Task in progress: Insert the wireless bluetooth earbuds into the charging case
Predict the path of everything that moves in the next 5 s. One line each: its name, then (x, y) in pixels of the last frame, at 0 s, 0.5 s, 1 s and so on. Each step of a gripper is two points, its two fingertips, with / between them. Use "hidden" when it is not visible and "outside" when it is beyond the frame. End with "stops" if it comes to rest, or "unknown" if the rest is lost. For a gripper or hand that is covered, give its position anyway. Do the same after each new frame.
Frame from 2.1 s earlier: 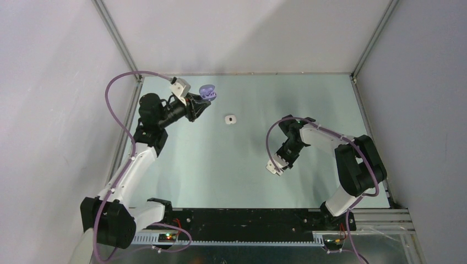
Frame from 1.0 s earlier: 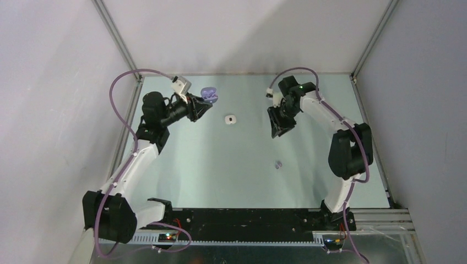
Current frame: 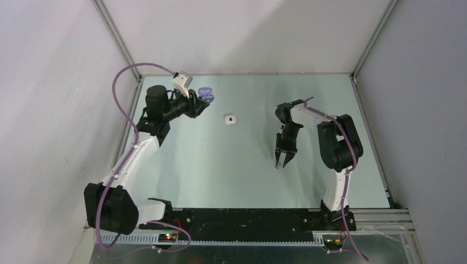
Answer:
purple charging case: (206, 95) (206, 96) (206, 97) (212, 102) (226, 118) (224, 127) (218, 127) (213, 125) stops
purple earbud: (278, 165) (278, 165) (278, 160) (277, 144) hidden (223, 131) (219, 130) (214, 128) stops
robot's left gripper: (205, 101)/(209, 103) (205, 102)/(209, 104) (205, 102)/(209, 104) (211, 106)/(214, 109) (223, 122)/(224, 127) (221, 130)/(222, 135) (211, 130)/(213, 134) stops
robot's right gripper: (277, 165)/(283, 166) (277, 164)/(283, 166) (279, 162)/(281, 163) (272, 132)/(274, 132) (260, 124)/(259, 121) (277, 146)/(276, 143) (288, 152)/(287, 150) (285, 151)/(284, 148) (286, 151)/(285, 148) stops

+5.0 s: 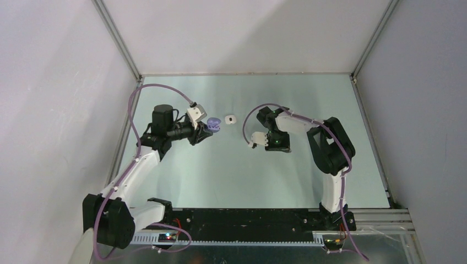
purple charging case: (214, 125) (214, 125) (214, 124) (219, 123) (226, 116) (227, 116) (227, 116) (226, 116) (226, 115) (226, 111) (226, 110)
purple earbud: (215, 128) (215, 128) (215, 127) (219, 126) (226, 119) (227, 119) (227, 119) (226, 119) (226, 118) (226, 114) (226, 113)
purple earbud: hidden hidden (286, 149) (268, 127) (237, 109) (229, 114) (229, 115) (229, 117) (228, 117) (227, 113) (227, 111)
robot's left gripper: (210, 129)/(212, 132) (210, 129)/(212, 133) (211, 128)/(213, 132) (216, 128)/(217, 132) (224, 118)/(225, 123) (225, 118)/(226, 123) (225, 118)/(226, 123) (224, 120)/(225, 125) (224, 119)/(225, 124) (224, 113)/(226, 118) (224, 113)/(226, 117)
robot's right gripper: (288, 151)/(288, 148) (289, 152)/(289, 148) (288, 148)/(288, 147) (267, 116)/(267, 116) (240, 109)/(240, 109) (229, 113)/(229, 113) (226, 116)/(226, 116) (228, 118)/(228, 118) (227, 115)/(227, 115) (227, 110)/(227, 110) (227, 106)/(227, 106)

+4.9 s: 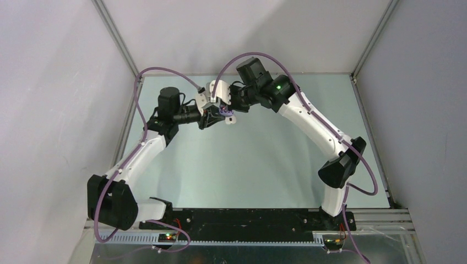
purple charging case: (225, 110) (226, 109) (225, 108) (226, 108) (228, 108) (228, 113) (227, 114) (226, 113) (225, 112) (224, 114) (225, 121)
robot's right gripper: (227, 107)/(227, 107) (227, 106)/(227, 106) (226, 107)/(226, 107) (225, 108)/(225, 106) (232, 105)/(233, 93) (230, 101)/(235, 86) (224, 112)/(229, 97) (223, 114)/(229, 100) (222, 115)/(227, 101) (229, 120)/(231, 105) (247, 130)/(253, 115)

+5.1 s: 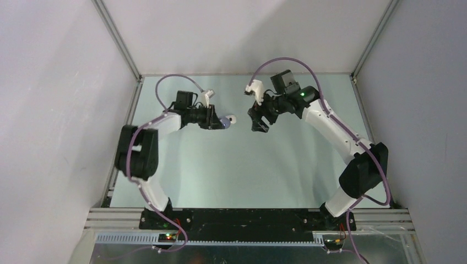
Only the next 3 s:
purple charging case: (225, 123) (218, 130) stops
robot's left gripper: (222, 126)/(224, 127) (211, 134)/(223, 132) (179, 89)/(198, 92) (183, 92)/(201, 96) (181, 86)/(199, 90) stops
robot's right gripper: (253, 129)/(259, 115) (262, 123)/(276, 111) (271, 82)/(292, 76) (267, 78)/(287, 74) (265, 76)/(286, 73) (273, 83)/(294, 80) (275, 82)/(297, 79)

